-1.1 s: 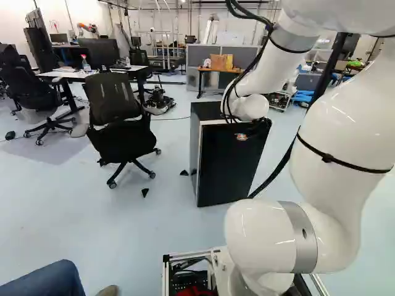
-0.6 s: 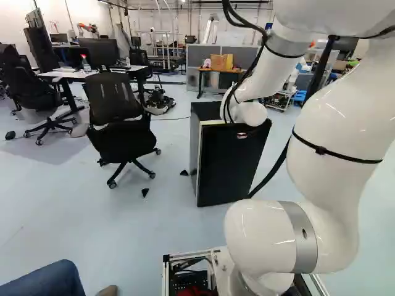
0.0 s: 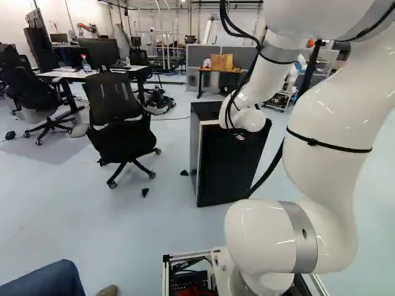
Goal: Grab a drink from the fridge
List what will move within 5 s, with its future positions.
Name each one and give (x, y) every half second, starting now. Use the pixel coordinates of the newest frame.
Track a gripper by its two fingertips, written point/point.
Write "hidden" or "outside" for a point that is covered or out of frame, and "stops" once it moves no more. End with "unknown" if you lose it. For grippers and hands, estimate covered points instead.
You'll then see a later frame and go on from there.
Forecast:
robot's right gripper: (214, 112)/(237, 110) (213, 111)/(234, 110) (212, 108)/(234, 107) (214, 110)/(234, 109) (214, 109)/(235, 109) (216, 109)/(233, 108) (220, 108)/(228, 108) (220, 105)/(228, 105) stops

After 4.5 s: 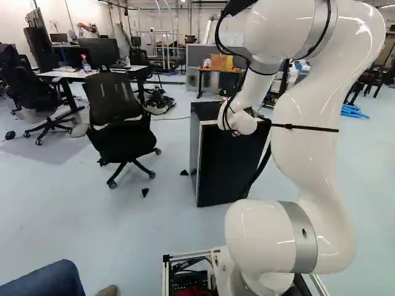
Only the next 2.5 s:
red drink can: (226, 105) (224, 108) (222, 111) (219, 117) (219, 126) (220, 131)
robot's right gripper: (220, 104)/(228, 104) (218, 106)/(226, 105) (215, 109)/(224, 109) (213, 117)/(222, 117) (212, 126)/(222, 126) (211, 132)/(222, 132)

